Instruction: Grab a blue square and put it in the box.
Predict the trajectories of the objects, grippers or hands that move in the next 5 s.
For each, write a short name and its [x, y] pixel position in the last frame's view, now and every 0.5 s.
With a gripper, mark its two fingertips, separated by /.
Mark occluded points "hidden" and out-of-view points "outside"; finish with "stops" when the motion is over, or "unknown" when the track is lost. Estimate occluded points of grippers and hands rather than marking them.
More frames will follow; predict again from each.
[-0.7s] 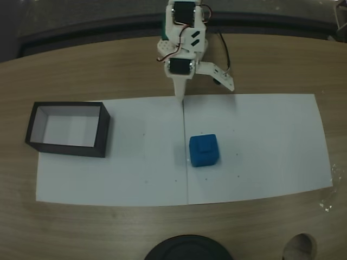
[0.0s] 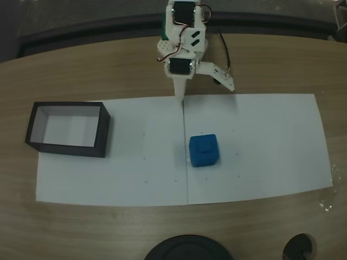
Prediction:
blue cube: [204, 151] [204, 151] [204, 151] [204, 151] [204, 151] [204, 151] [136, 127] [69, 103] [63, 114] [69, 124] [72, 127]
white robot gripper: [180, 102]/[180, 99] [195, 106]/[191, 97] [209, 110]/[201, 96] [217, 122]/[207, 103] [213, 145]/[206, 122] [209, 168]/[205, 142] [134, 138]/[137, 119] [58, 107]/[68, 96] [52, 117]/[64, 107] [46, 129]/[65, 113] outside

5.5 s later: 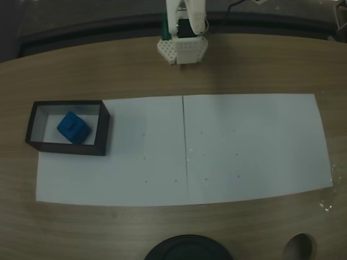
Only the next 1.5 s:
white robot gripper: outside [188, 45]/[187, 42] [188, 90]/[188, 86] [188, 107]/[187, 103]

